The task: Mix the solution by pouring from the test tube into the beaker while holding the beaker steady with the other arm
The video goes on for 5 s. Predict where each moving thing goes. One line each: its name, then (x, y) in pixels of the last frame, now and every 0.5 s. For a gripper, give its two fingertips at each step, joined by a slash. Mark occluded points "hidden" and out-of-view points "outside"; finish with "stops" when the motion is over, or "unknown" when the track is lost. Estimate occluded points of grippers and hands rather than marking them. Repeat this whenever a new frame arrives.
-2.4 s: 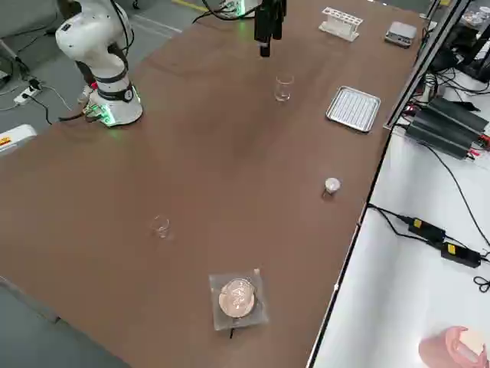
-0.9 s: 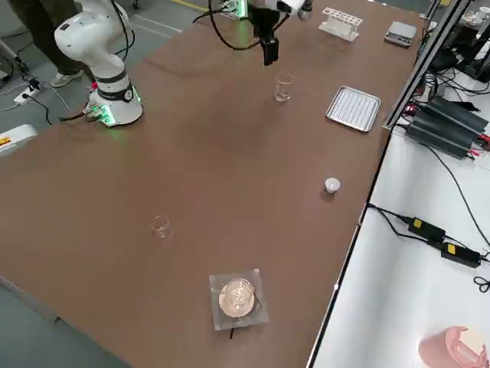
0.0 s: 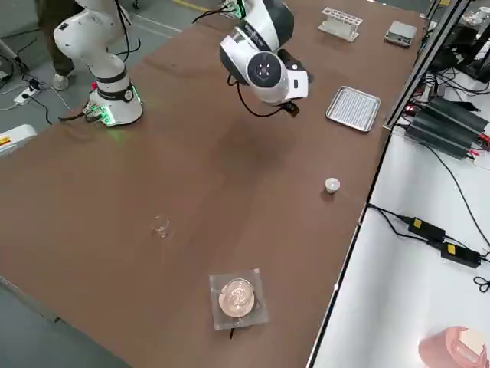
clear test tube: (339, 20) (339, 20) (339, 20) (339, 20) (339, 20) (339, 20) (339, 20) (339, 20) (340, 17) (342, 13) (344, 10)
robot's left gripper: outside outside (342, 1)/(355, 6) (339, 7)/(350, 11) (339, 9)/(348, 13) (340, 9)/(347, 12) (341, 9)/(346, 12) (342, 9)/(346, 10) (344, 5)/(347, 6) outside outside
robot's right gripper: (290, 109)/(270, 91) (293, 122)/(275, 109) (294, 118)/(277, 106) (292, 113)/(274, 104) (289, 109)/(272, 99) (284, 103)/(267, 94) (288, 102)/(271, 93) stops

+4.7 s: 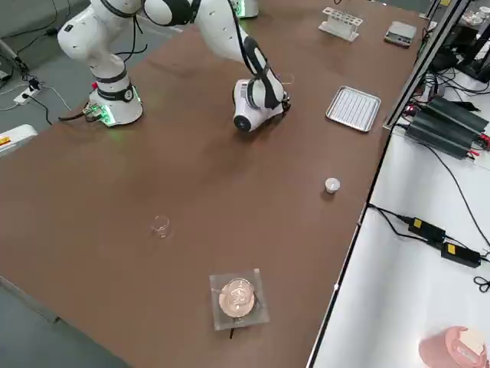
clear test tube: (343, 11) (344, 10) (345, 9) (344, 10) (335, 20) (325, 31) (315, 43) (305, 54) (299, 60) (296, 63) (295, 65)
robot's left gripper: outside outside outside outside (337, 15)/(340, 17) (322, 31)/(325, 34) (312, 44)/(315, 46) (300, 55)/(304, 58) (299, 60)/(304, 62) (295, 63)/(300, 64) (292, 64)/(297, 66)

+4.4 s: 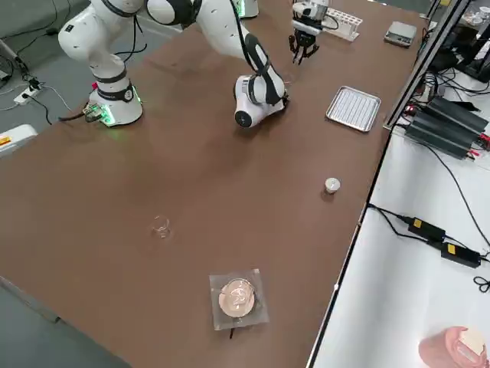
clear test tube: (296, 63) (295, 64) (295, 66) (294, 67) (295, 67) (295, 66) (296, 65) (297, 65) (303, 60) (309, 54) (326, 44)
robot's left gripper: (295, 63)/(300, 64) (293, 63)/(297, 64) (292, 67)/(296, 68) (292, 69)/(296, 70) (291, 72)/(295, 73) (294, 71)/(298, 72) (295, 70)/(298, 71) (293, 70)/(297, 71) (294, 69)/(298, 70) (305, 56)/(309, 57) (331, 38)/(335, 39)

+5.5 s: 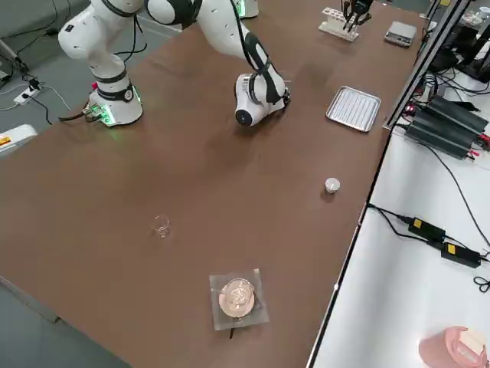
clear test tube: (345, 32) (350, 19) (356, 5) hidden hidden hidden hidden hidden hidden (350, 4) (345, 9)
robot's left gripper: (344, 28)/(348, 31) (348, 4)/(352, 7) outside outside outside outside outside outside outside outside outside
robot's right gripper: (287, 95)/(274, 87) (288, 97)/(273, 87) (289, 97)/(274, 87) (289, 96)/(274, 86) (286, 100)/(270, 89) (288, 108)/(271, 97) (296, 116)/(279, 103) (309, 114)/(297, 97) (312, 109)/(308, 87) (299, 97)/(302, 74) (279, 99)/(286, 77)

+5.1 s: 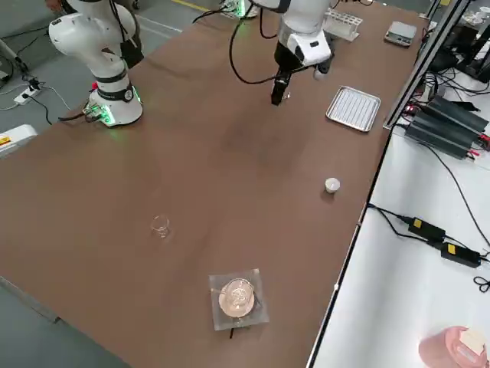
clear test tube: (345, 10) (342, 14) (340, 18) stops
robot's left gripper: outside (342, 3)/(345, 4) (341, 6)/(345, 7) (341, 7)/(345, 9) (339, 6)/(349, 9) outside outside outside outside outside outside
robot's right gripper: (275, 102)/(283, 80) (253, 109)/(262, 86) (241, 92)/(250, 70) (239, 68)/(248, 47) (241, 65)/(250, 47) (242, 73)/(251, 56) (254, 84)/(262, 66) (254, 72)/(262, 56) (251, 54)/(259, 38) stops

